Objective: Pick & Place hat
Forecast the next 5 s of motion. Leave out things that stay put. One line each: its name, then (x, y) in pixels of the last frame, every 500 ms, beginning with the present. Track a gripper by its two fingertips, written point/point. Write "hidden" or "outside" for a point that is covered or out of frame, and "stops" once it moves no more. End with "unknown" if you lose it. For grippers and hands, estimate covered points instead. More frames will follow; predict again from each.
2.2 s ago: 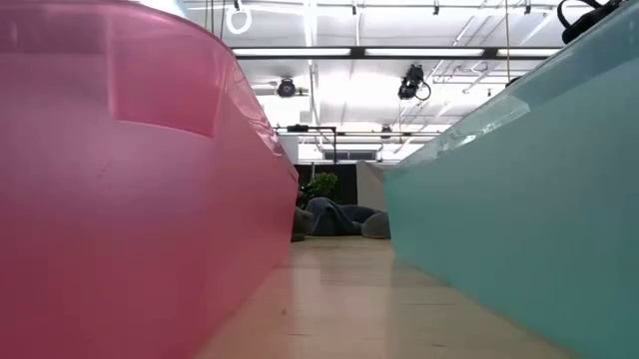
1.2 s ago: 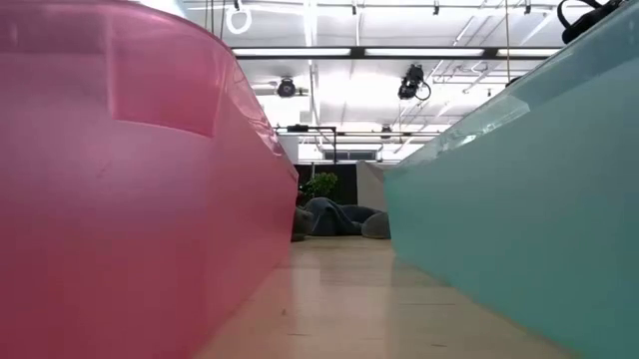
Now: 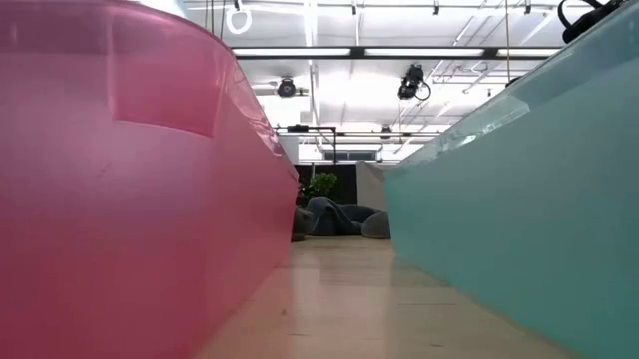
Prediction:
dark grey cap: (401, 223) (401, 223) (401, 223) (401, 223) (401, 223) (401, 223) (401, 223) (401, 223) (400, 223) (414, 197) (454, 131)
right gripper: (506, 86)/(513, 88) (504, 80)/(511, 83) (505, 80)/(513, 83) (511, 87)/(521, 90) (516, 95)/(529, 97) (494, 85)/(511, 89) (464, 105)/(481, 110) (439, 149)/(456, 154) (419, 195)/(433, 199) (414, 211)/(424, 213) outside

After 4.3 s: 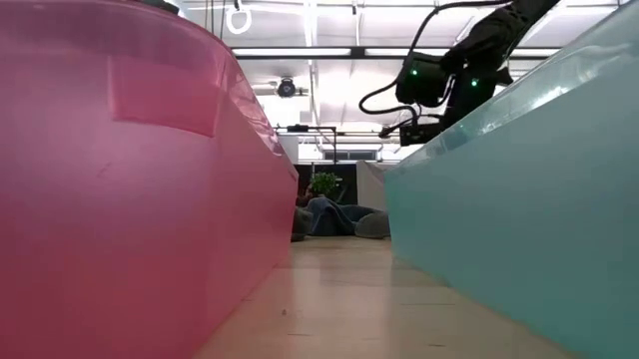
dark grey cap: (397, 223) (438, 157) (479, 91) (519, 25) (544, 75) (541, 133) (521, 166) (529, 189) stops
teal plastic bin: (559, 189) (559, 189) (559, 189) (559, 189) (559, 189) (553, 193) (531, 199) stops
right gripper: (414, 211)/(424, 213) outside outside outside (549, 75)/(555, 77) (541, 119)/(547, 121) (515, 139)/(528, 141) (497, 116)/(527, 116) (407, 84)/(414, 85) (393, 106)/(398, 109) (351, 135)/(356, 137)

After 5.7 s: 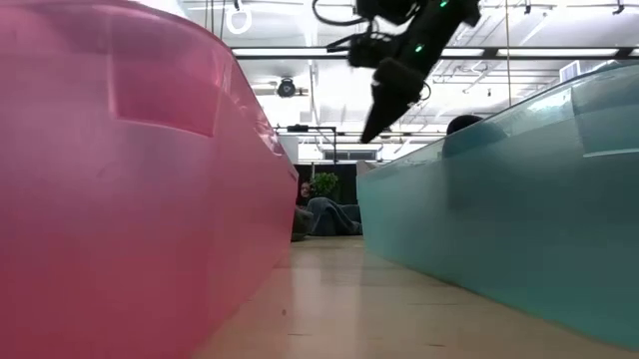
dark olive cap: (280, 223) (280, 223) (280, 223) (285, 222) (319, 170) (332, 169) (339, 168) (342, 168) (371, 146) (453, 49) (479, 48)
left gripper: outside outside outside (255, 209)/(259, 209) (286, 146)/(290, 144) (307, 142)/(311, 140) (317, 139)/(321, 137) (317, 141)/(322, 138) (306, 144)/(316, 140) (287, 155)/(297, 154) (282, 159)/(293, 158)
right gripper: (359, 141)/(364, 143) (413, 112)/(418, 115) (410, 111)/(415, 114) (398, 102)/(402, 108) (332, 79)/(333, 92) (325, 114)/(326, 123) (325, 134)/(326, 140) (335, 143)/(339, 146) (366, 133)/(370, 135) (440, 22)/(445, 23) (467, 26)/(473, 26)

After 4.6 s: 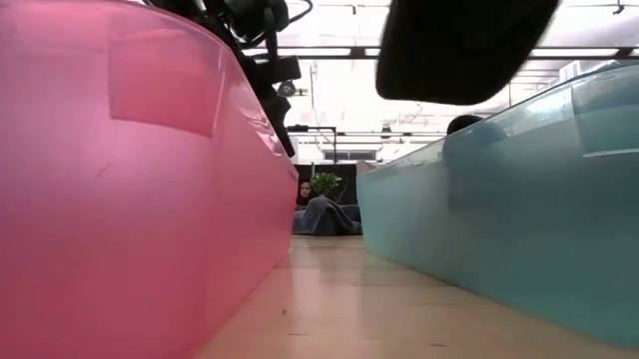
dark olive cap: (469, 30) (482, 53) (494, 76) (501, 98) (487, 116) stops
teal plastic bin: (529, 199) (523, 197) (516, 194) (511, 191) stops
left gripper: (284, 158)/(294, 157) (282, 159)/(292, 158) (281, 161)/(291, 159) (278, 162)/(289, 160) (269, 160)/(281, 159) outside outside outside outside outside outside
right gripper: (454, 0)/(460, 0) (470, 32)/(477, 33) (486, 64)/(493, 66) (496, 90)/(506, 92) (478, 94)/(505, 94) (454, 100)/(479, 101) (428, 107)/(447, 110) (403, 113)/(416, 118) (386, 98)/(388, 107) (379, 89)/(380, 100) (379, 89)/(380, 100)

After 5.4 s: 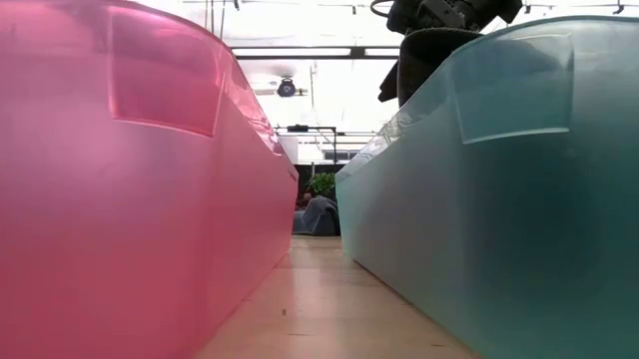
dark olive cap: (484, 120) (484, 120) (484, 120) (484, 120) (484, 120) (484, 120) (484, 120) (482, 128) (479, 140) hidden hidden
dark brown hat: hidden hidden (305, 170) (312, 174) (324, 179) (371, 90) (446, 46) (487, 63) (481, 79) (452, 87) (449, 90)
teal plastic bin: (511, 191) (511, 191) (511, 191) (511, 191) (511, 191) (511, 191) (511, 191) (511, 191) (503, 188) (490, 184) (488, 185)
left gripper: outside outside (283, 143)/(287, 141) (283, 139)/(289, 137) (274, 130)/(286, 128) (268, 137)/(281, 135) stops
right gripper: (379, 89)/(380, 100) (349, 99)/(350, 109) (318, 109)/(321, 118) (311, 156)/(313, 162) (326, 172)/(329, 175) (384, 75)/(389, 77) (449, 10)/(455, 12) outside (485, 56)/(492, 58) (460, 69)/(476, 71) (454, 75)/(484, 77)

